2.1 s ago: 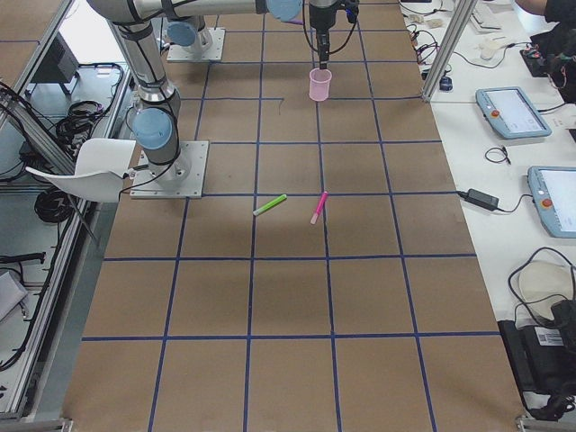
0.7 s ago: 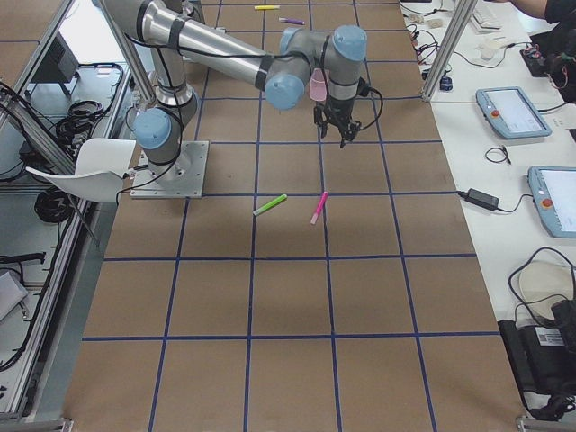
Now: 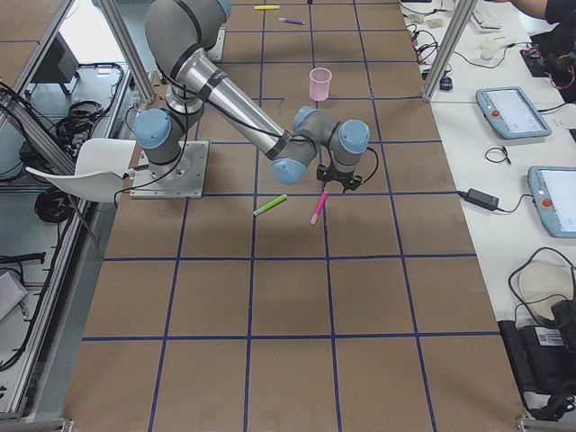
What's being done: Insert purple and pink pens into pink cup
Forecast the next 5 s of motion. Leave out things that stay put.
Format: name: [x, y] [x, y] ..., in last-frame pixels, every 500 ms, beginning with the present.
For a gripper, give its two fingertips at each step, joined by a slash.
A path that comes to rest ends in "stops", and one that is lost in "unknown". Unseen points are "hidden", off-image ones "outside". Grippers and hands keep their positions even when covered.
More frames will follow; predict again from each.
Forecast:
pink pen: [319, 208] [319, 208] [319, 208] [319, 208] [322, 181] [326, 142] [331, 102] hidden hidden hidden hidden
purple pen: [292, 21] [292, 21] [292, 21] [292, 21] hidden hidden hidden hidden [294, 14] [298, 13] [302, 10]
robot's left gripper: outside/[309, 7] [299, 9]/[296, 18] [303, 13]/[297, 23] [305, 18]/[299, 28] [303, 21]/[299, 29] [302, 23]/[299, 30] [301, 24]/[299, 29] [300, 25]/[300, 27] [302, 22]/[302, 24] [307, 16]/[306, 18] [313, 14]/[312, 16]
robot's right gripper: [325, 186]/[343, 191] [317, 197]/[333, 201] [316, 198]/[331, 202] [319, 199]/[328, 201] [322, 199]/[326, 200] [328, 178]/[333, 179] [332, 98]/[337, 99] [332, 28]/[337, 29] [336, 24]/[340, 25] [319, 37]/[323, 38] [318, 42]/[322, 42]

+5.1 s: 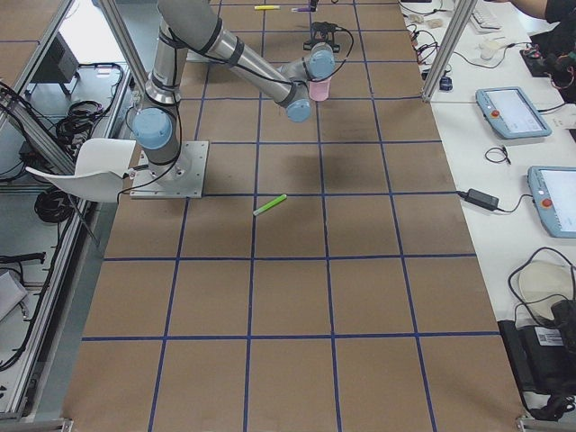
purple pen: [303, 10] [305, 10] [307, 11] hidden hidden hidden hidden [328, 59] [325, 66] [323, 72] [321, 78]
robot's left gripper: [313, 13]/[313, 15] [316, 14]/[315, 16] [317, 14]/[316, 16] [327, 16]/[327, 17] [346, 19]/[345, 21] [346, 21]/[345, 23] [340, 37]/[339, 39] [335, 52]/[334, 53] [332, 60]/[331, 61] [331, 63]/[330, 65] [333, 59]/[329, 66]
robot's right gripper: [320, 42]/[324, 43] [324, 45]/[328, 46] [324, 44]/[342, 49] [336, 30]/[356, 43] [334, 31]/[351, 47] [321, 40]/[329, 58] [317, 43]/[317, 60] [312, 51]/[311, 68] [306, 49]/[304, 66] [311, 48]/[310, 65] [313, 48]/[312, 65]

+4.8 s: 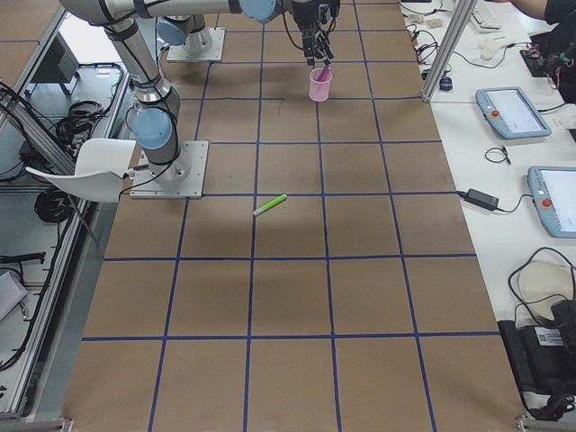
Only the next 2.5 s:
robot's left gripper: [332, 61]/[330, 66] [333, 53]/[327, 64] [336, 32]/[331, 44] outside/[316, 4] outside outside

